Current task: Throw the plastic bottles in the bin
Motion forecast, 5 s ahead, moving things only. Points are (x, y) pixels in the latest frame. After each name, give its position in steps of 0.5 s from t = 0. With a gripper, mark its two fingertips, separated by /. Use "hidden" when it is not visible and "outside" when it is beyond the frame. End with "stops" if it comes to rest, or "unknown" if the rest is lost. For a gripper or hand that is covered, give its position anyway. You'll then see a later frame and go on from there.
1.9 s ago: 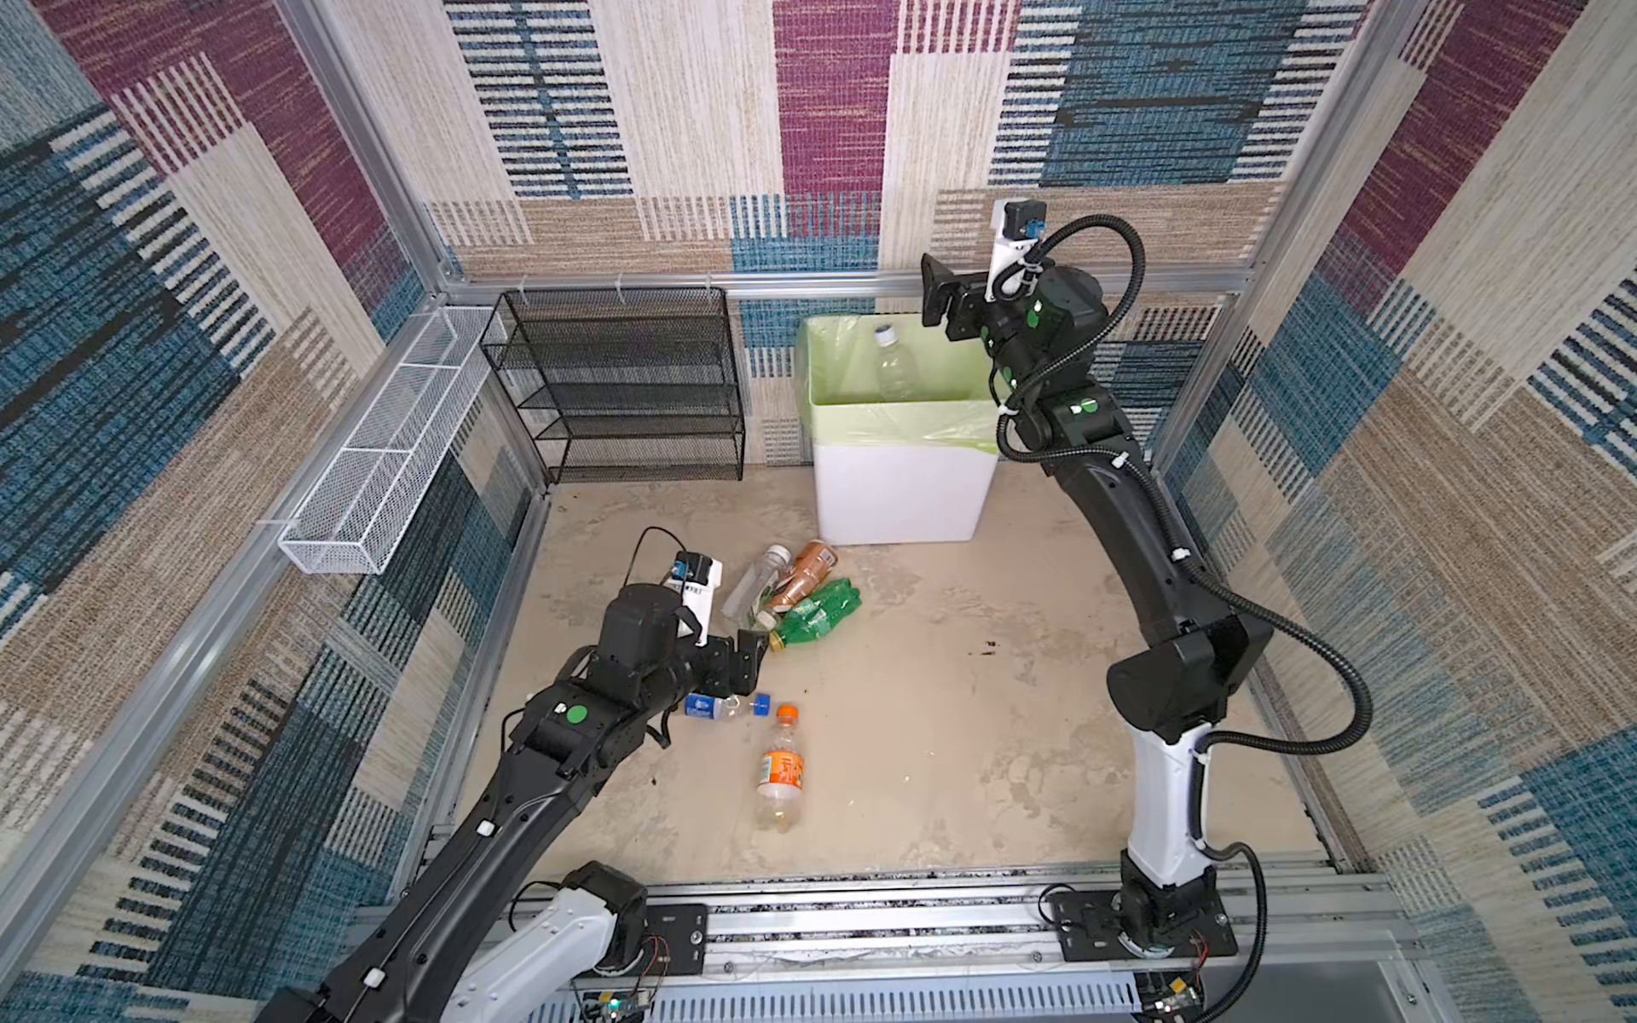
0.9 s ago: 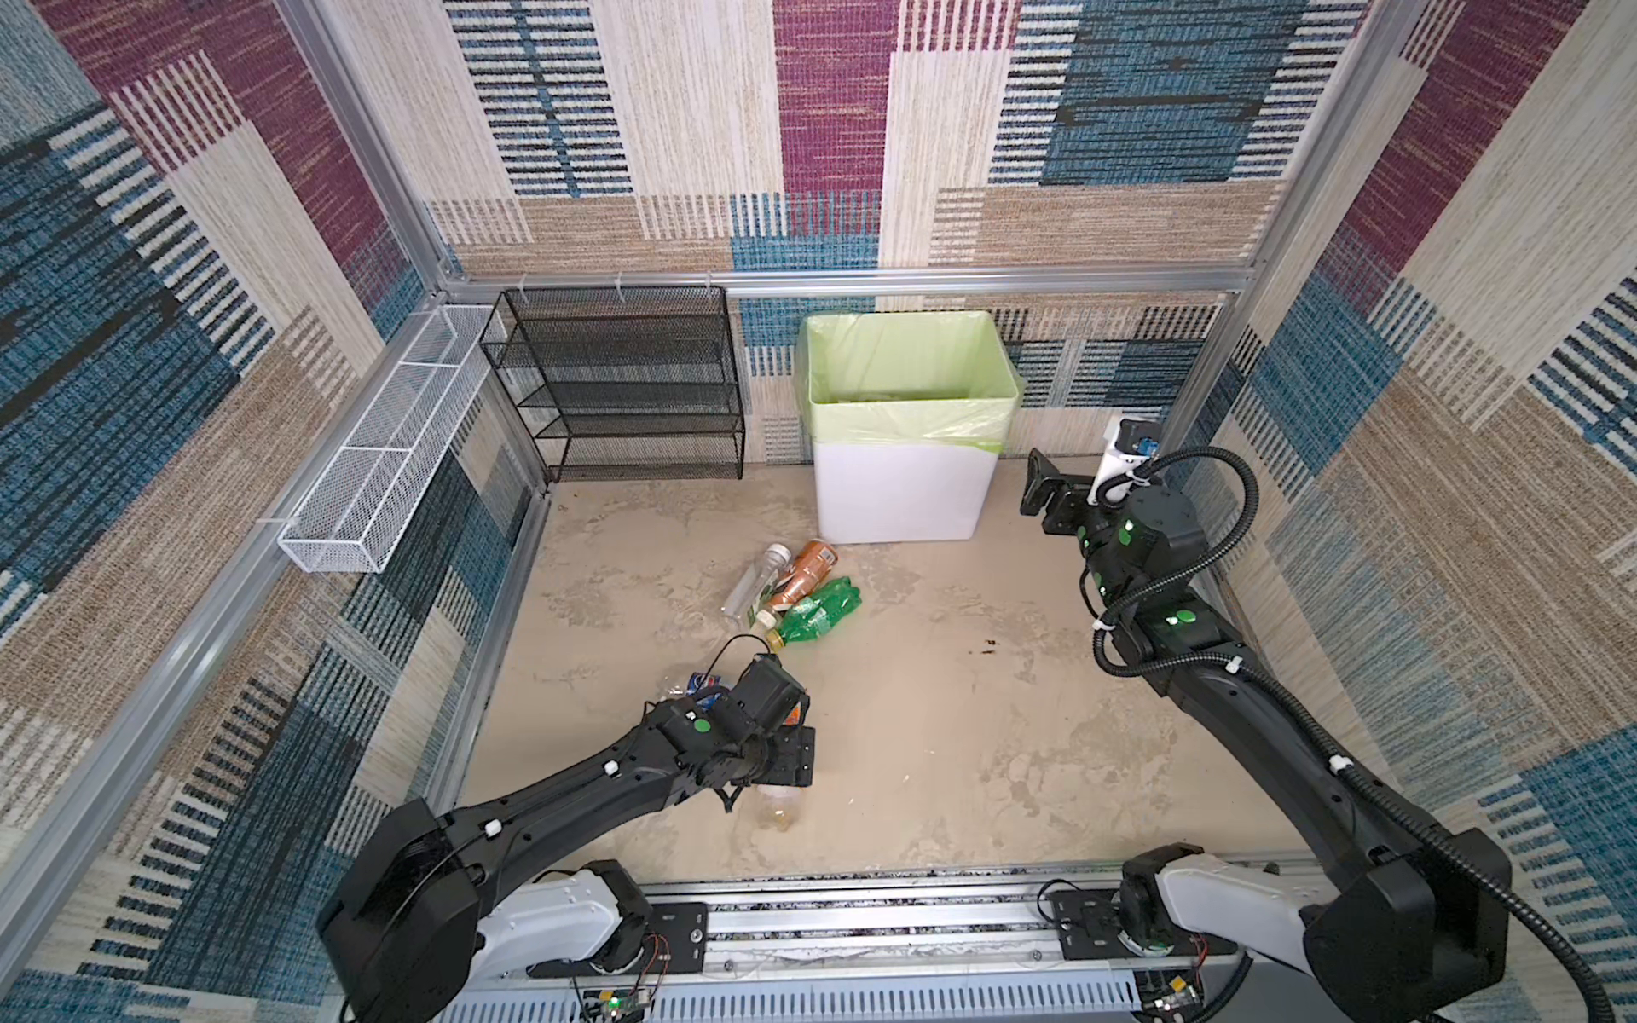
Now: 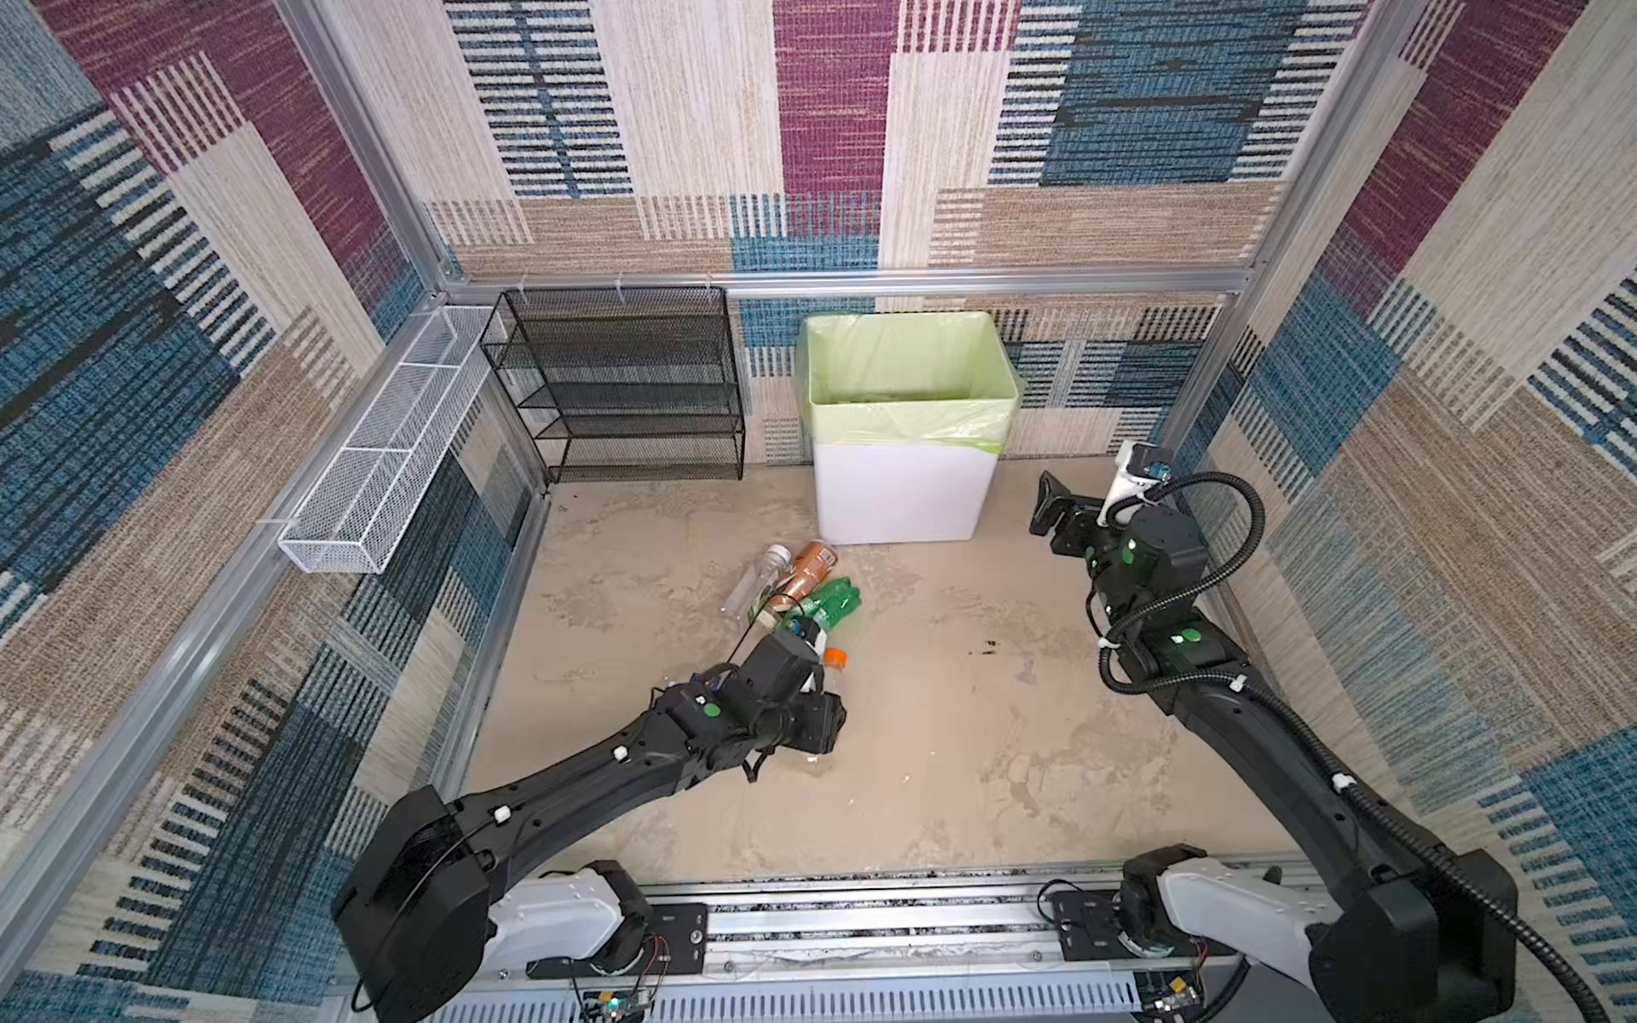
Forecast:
orange-label bottle: (824, 708) (852, 575) (854, 460) (859, 269) (911, 558) (1019, 747) (1083, 807) (1100, 814) (1115, 820) (1064, 805) (1024, 793)
left gripper: (829, 749)/(842, 701) (852, 634)/(864, 579) (890, 460)/(821, 440) (903, 251)/(826, 235) (897, 325)/(845, 344) (838, 513)/(832, 496) (811, 615)/(829, 564) (790, 608)/(806, 558) (758, 596)/(772, 547) (744, 585)/(754, 539) (740, 579)/(752, 533)
right gripper: (1044, 473)/(1033, 532) (1049, 479)/(1038, 538) (1059, 483)/(1046, 542) (1059, 483)/(1046, 545) (1036, 497)/(1032, 554) (1006, 576)/(1007, 625) (1012, 640)/(1007, 685) (1034, 678)/(1064, 731) (1051, 725)/(1141, 789) (1044, 741)/(1125, 803) (1018, 724)/(1076, 771)

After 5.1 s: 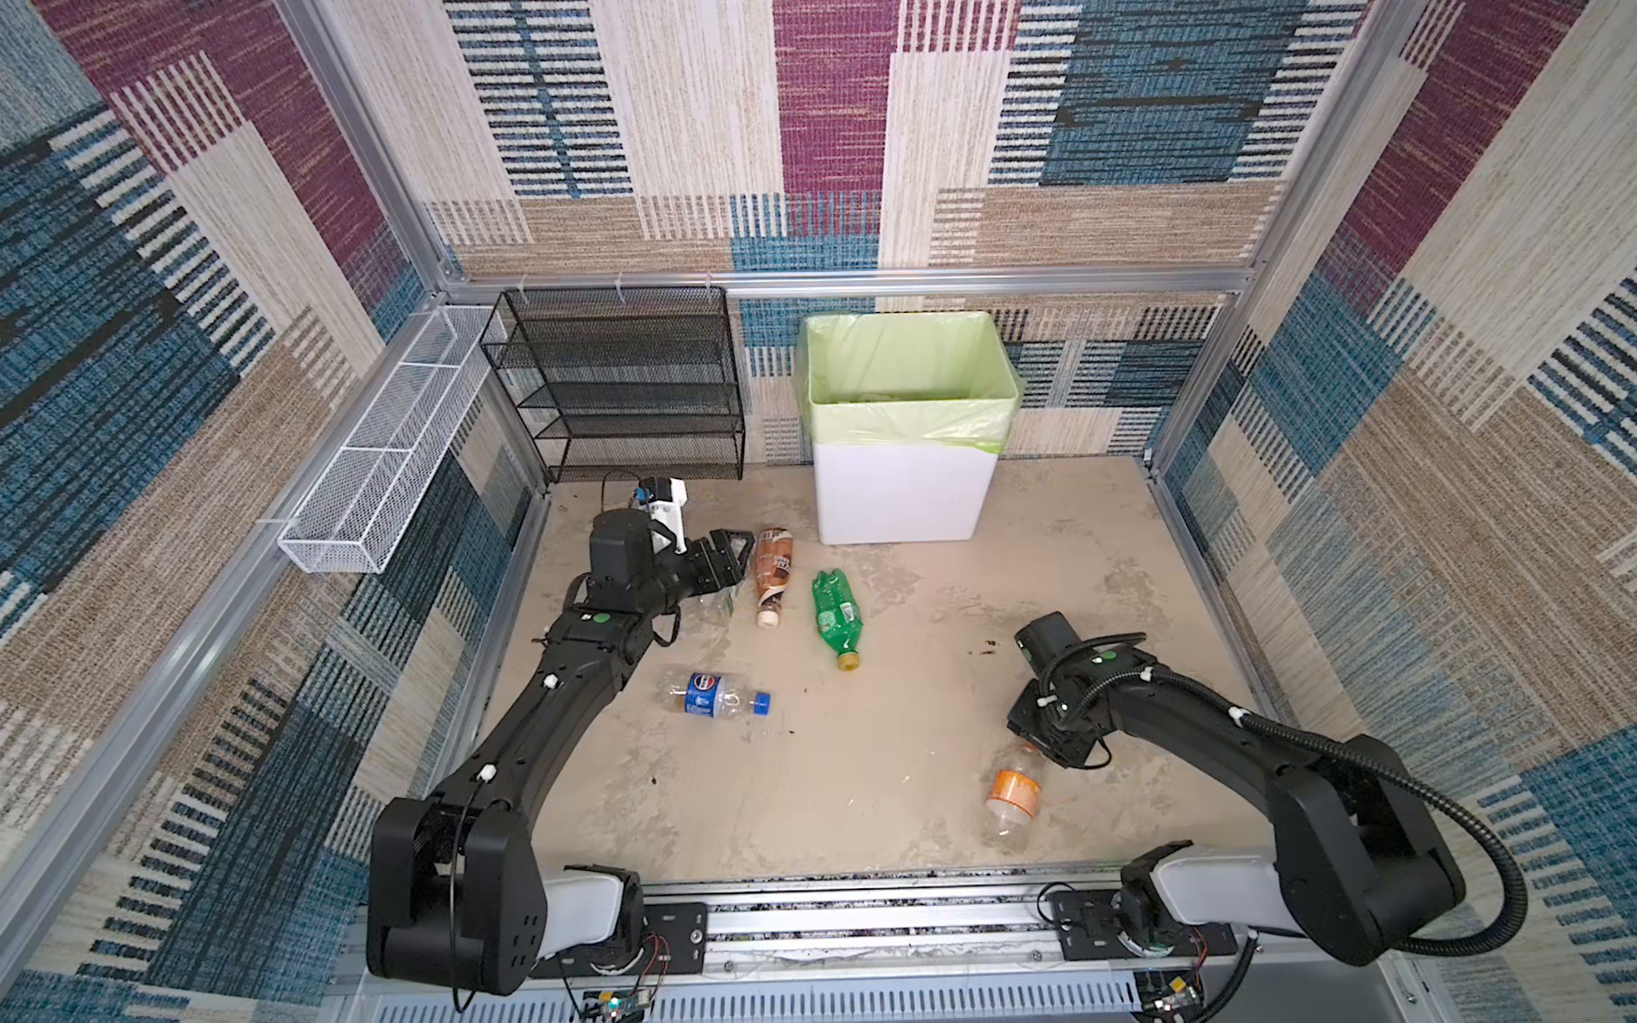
orange-label bottle: (1015, 790) (1007, 786) (1014, 787) (1064, 803) (1105, 817) (1121, 820) stops
left gripper: (739, 578)/(752, 532) (826, 653)/(848, 609) (928, 726)/(956, 683) (1044, 782)/(1072, 740) (1084, 798)/(1111, 759) (1110, 800)/(1136, 760) (1103, 823)/(1136, 787) (1071, 792)/(1103, 756) (1079, 776)/(1108, 737) (1119, 821)/(1150, 783) (1108, 836)/(1141, 802)
right gripper: (1013, 721)/(1067, 765) (1041, 636)/(1056, 675) (1081, 565)/(1069, 601) (1134, 541)/(1127, 577) stops

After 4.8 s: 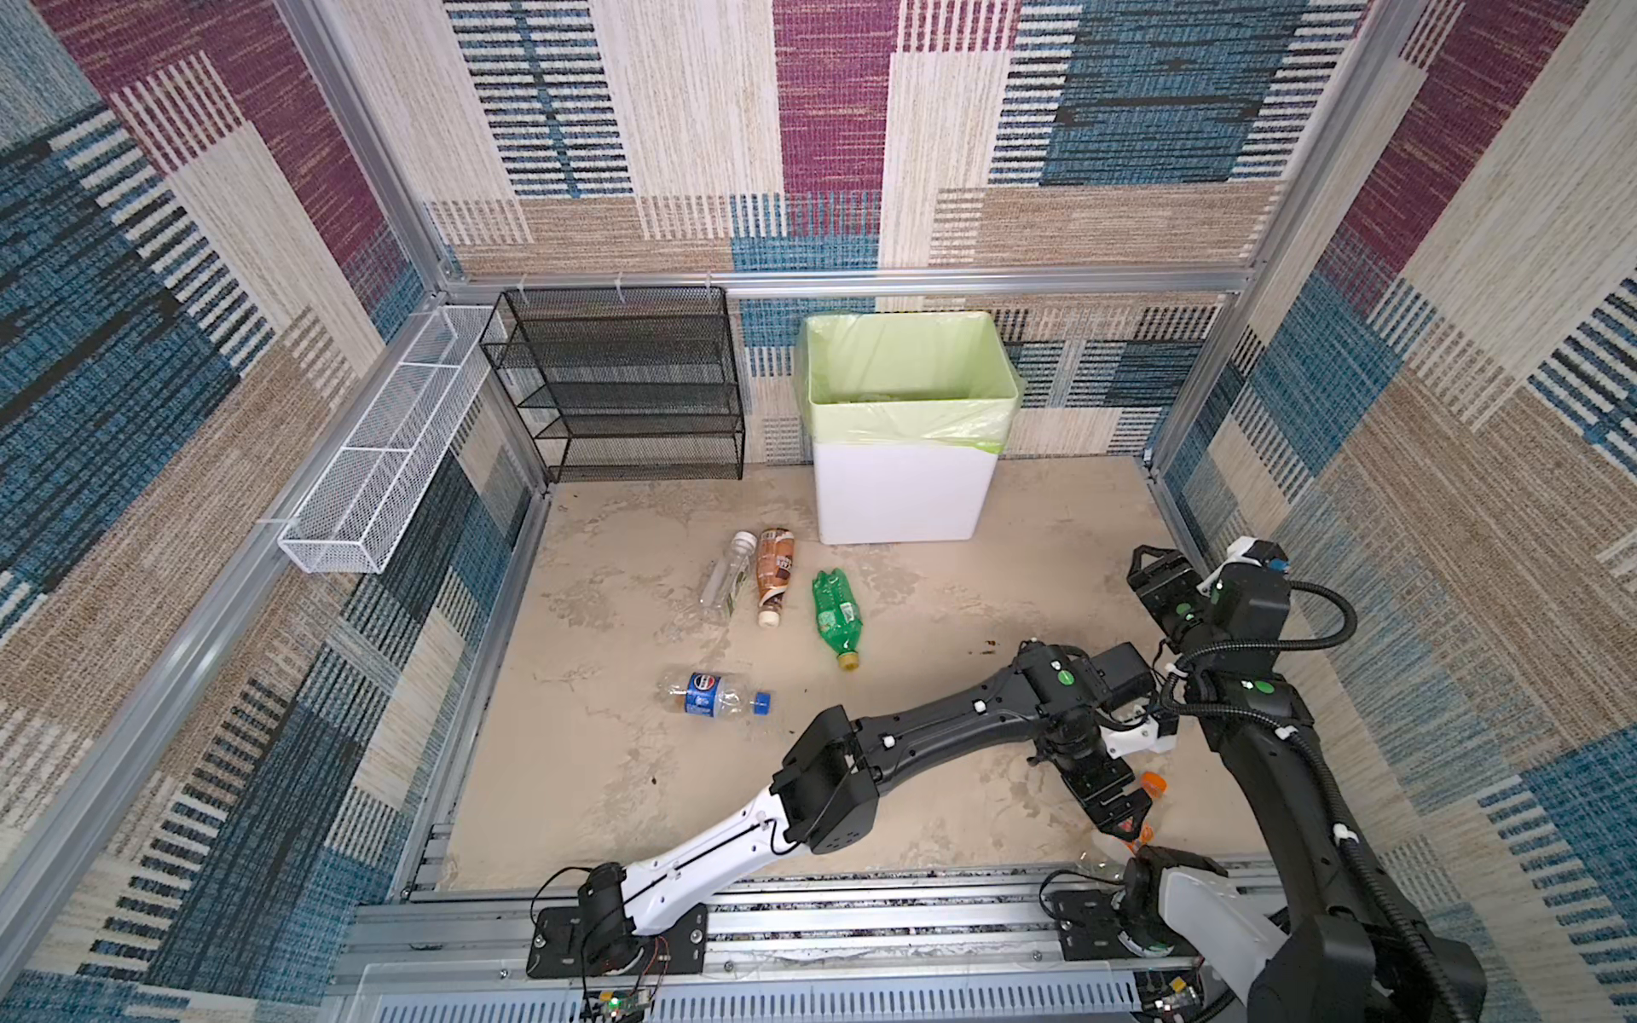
orange-label bottle: (1128, 826) (1126, 808) (1124, 791) (1110, 771) (1021, 698) (917, 582) (839, 446) (863, 259) hidden hidden hidden
left gripper: (1118, 839)/(1151, 803) (1097, 832)/(1130, 801) (1080, 817)/(1112, 789) (1060, 785)/(1090, 759) (975, 726)/(1004, 696) (884, 624)/(888, 601) (838, 485)/(790, 482) (873, 302)/(825, 297) (894, 305)/(850, 326) (761, 465)/(768, 411) (680, 588)/(681, 534)
right gripper: (1138, 547)/(1131, 586) (1138, 546)/(1131, 584) (1137, 547)/(1130, 585) (1135, 554)/(1127, 590) (1123, 562)/(1118, 595) (1096, 555)/(1093, 589) (1062, 544)/(1059, 580) (1064, 538)/(1057, 576) (1064, 546)/(1056, 585) (933, 581)/(934, 621) (814, 590)/(821, 634)

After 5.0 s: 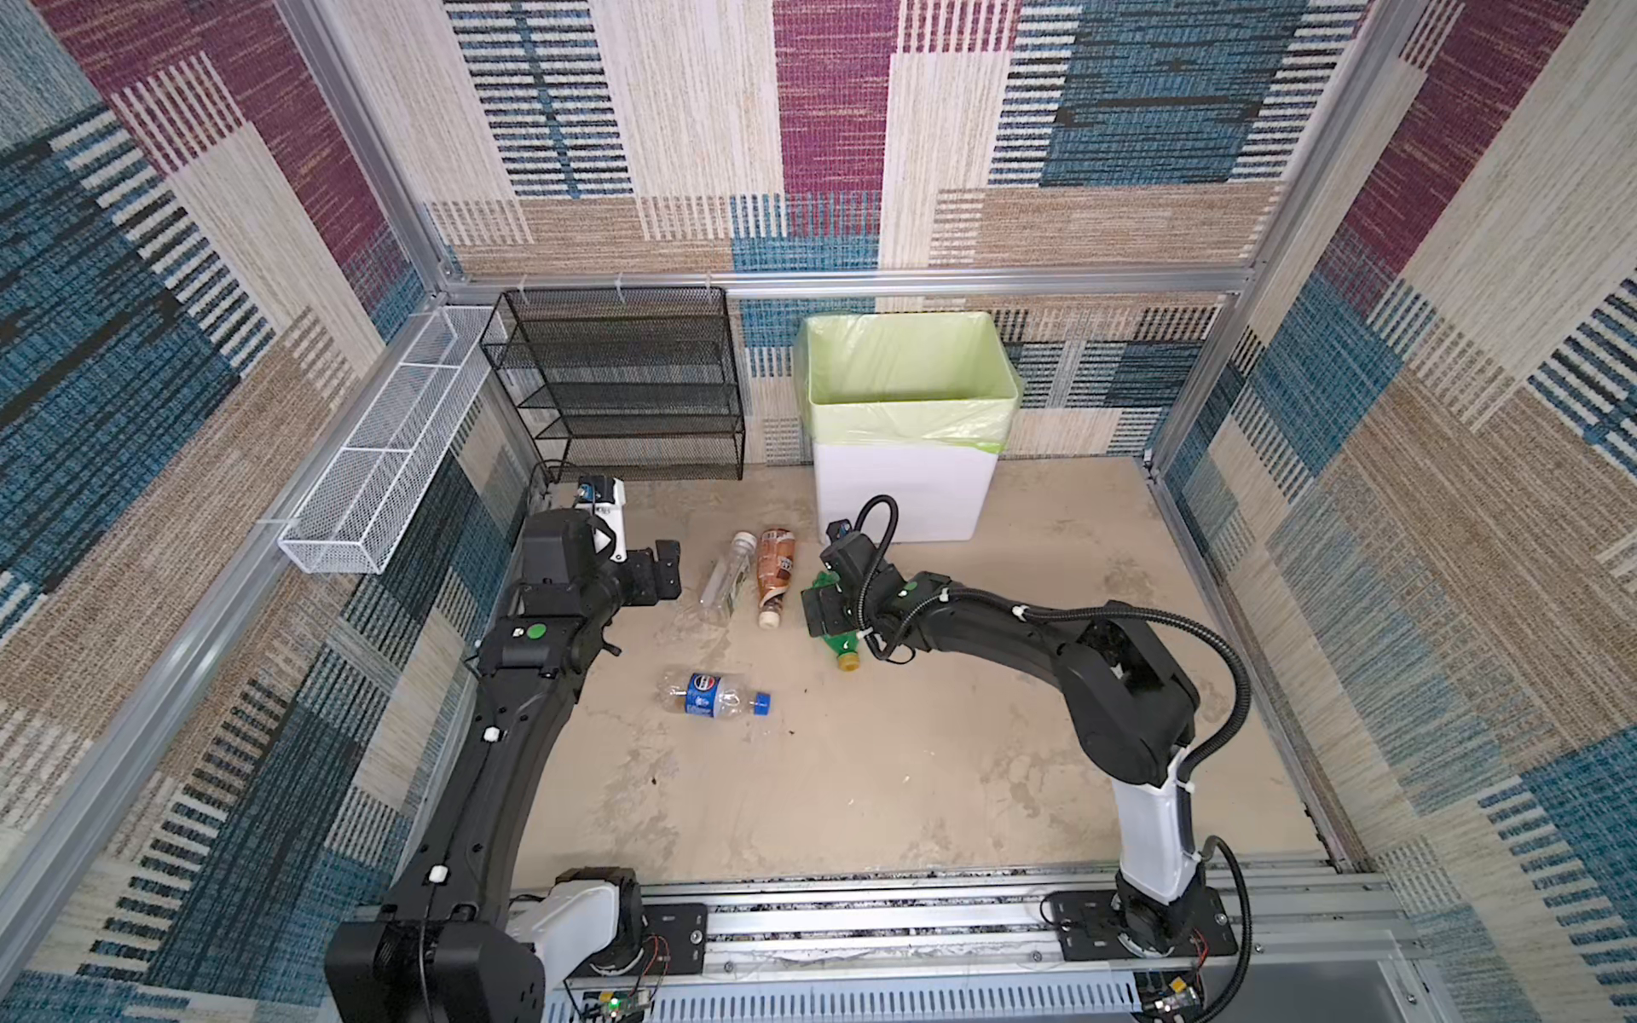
green bottle: (836, 616) (836, 616) (847, 606) (885, 568) (990, 487) (1016, 292) (885, 409) hidden hidden hidden hidden
left gripper: (675, 596)/(675, 542) (672, 584)/(673, 531) (672, 582)/(675, 528) (677, 587)/(684, 531) (712, 605)/(726, 548) (725, 629)/(748, 568) (709, 673)/(733, 615) (714, 706)/(744, 657) (717, 722)/(728, 671) (719, 736)/(714, 683) (724, 730)/(718, 682)
right gripper: (806, 591)/(813, 634) (801, 599)/(814, 640) (820, 585)/(835, 628) (864, 554)/(879, 604) (964, 474)/(973, 551) (990, 271)/(976, 356) (893, 315)/(898, 369) (963, 390)/(963, 451) (982, 437)/(985, 493) (1000, 481)/(1005, 532) (1003, 486)/(1006, 538)

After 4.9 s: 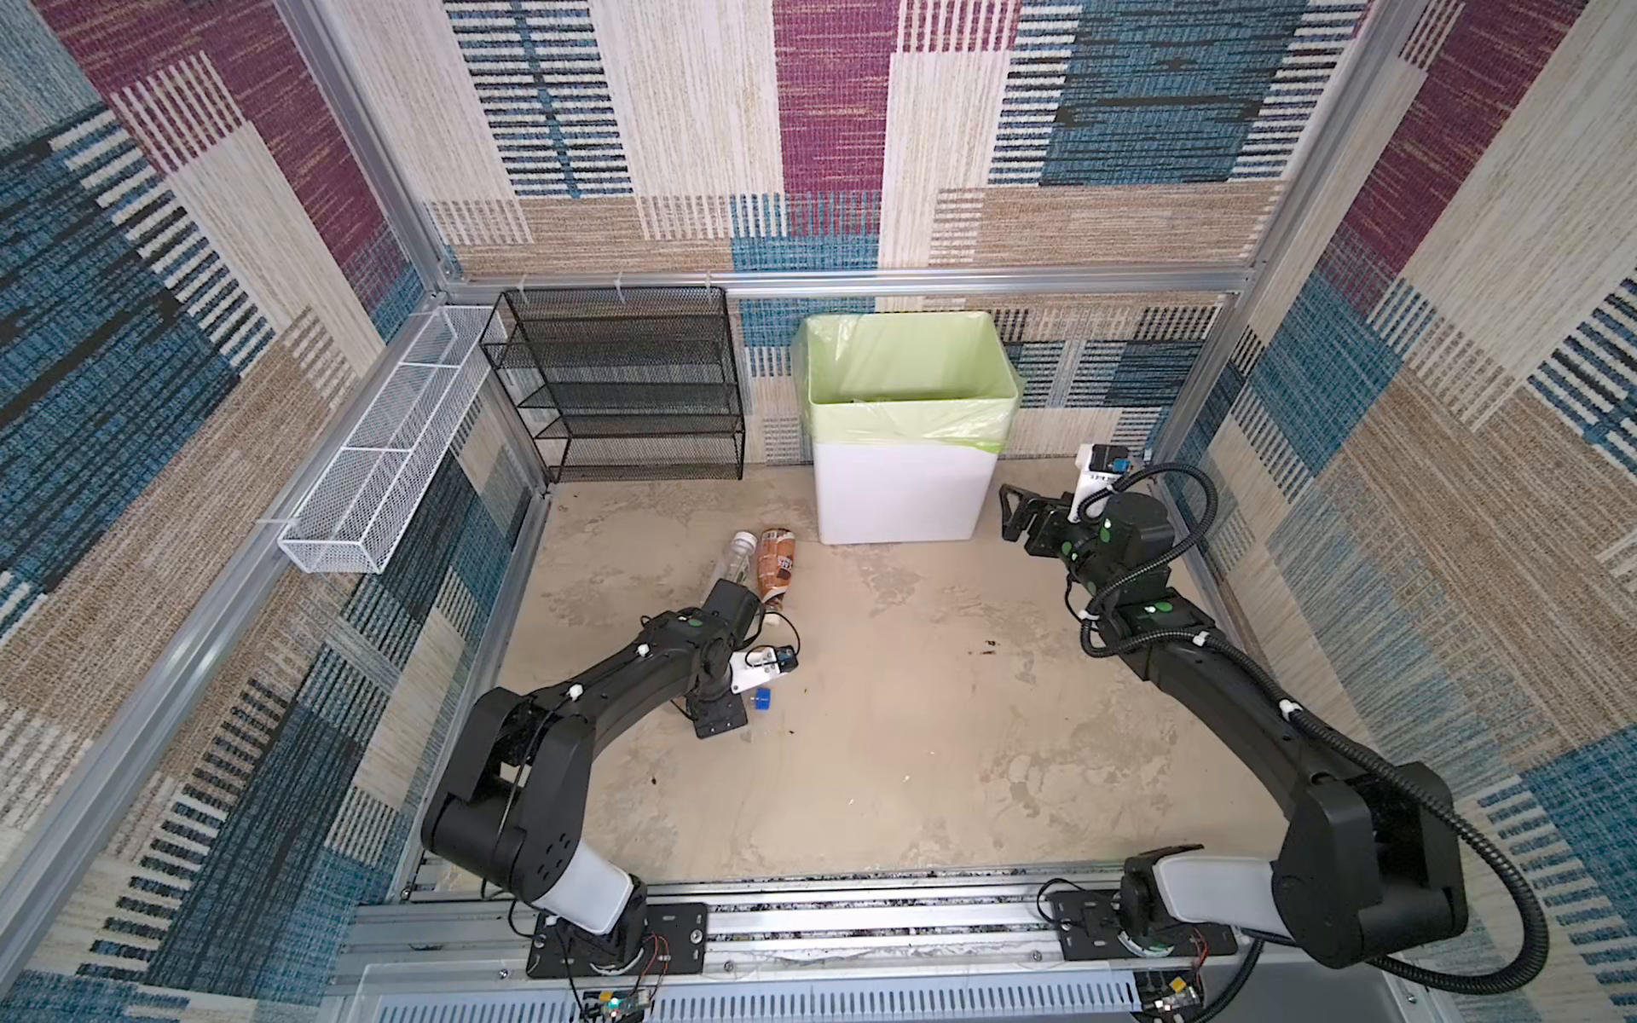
blue-label bottle: (716, 693) (728, 686) (739, 680) (751, 659) (769, 601) (763, 521) (781, 396) (872, 361) hidden hidden hidden
left gripper: (721, 731)/(716, 683) (733, 726)/(724, 678) (744, 721)/(732, 673) (746, 700)/(732, 650) (764, 644)/(741, 600) (792, 516)/(737, 505) (817, 388)/(746, 380) (895, 306)/(840, 329) (808, 407)/(773, 430) (732, 586)/(734, 542) (747, 601)/(749, 560)
right gripper: (1003, 486)/(1005, 537) (1004, 489)/(1007, 540) (1005, 491)/(1008, 542) (1003, 483)/(1006, 535) (1008, 484)/(1011, 535) (1016, 486)/(1018, 540) (1019, 485)/(1021, 539) (1026, 475)/(1026, 533) (995, 504)/(1000, 555) (977, 527)/(985, 573) (977, 529)/(985, 575)

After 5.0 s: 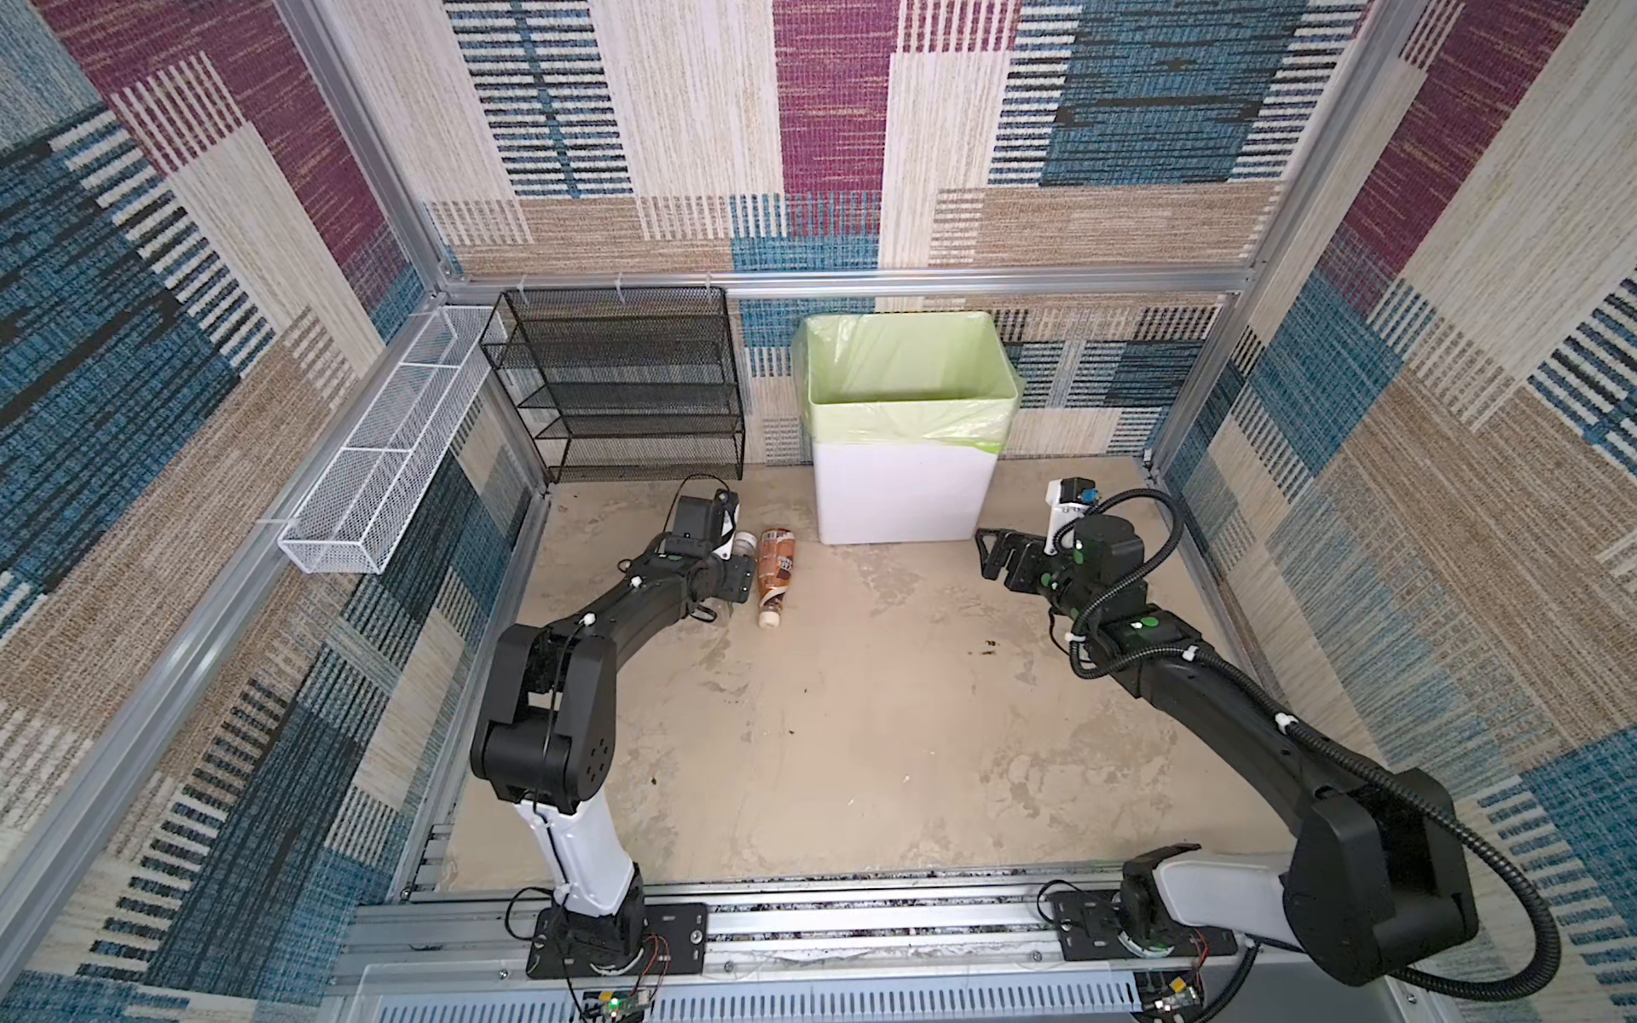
brown bottle: (775, 573) (775, 573) (775, 573) (775, 573) (775, 573) (779, 573) (797, 576) stops

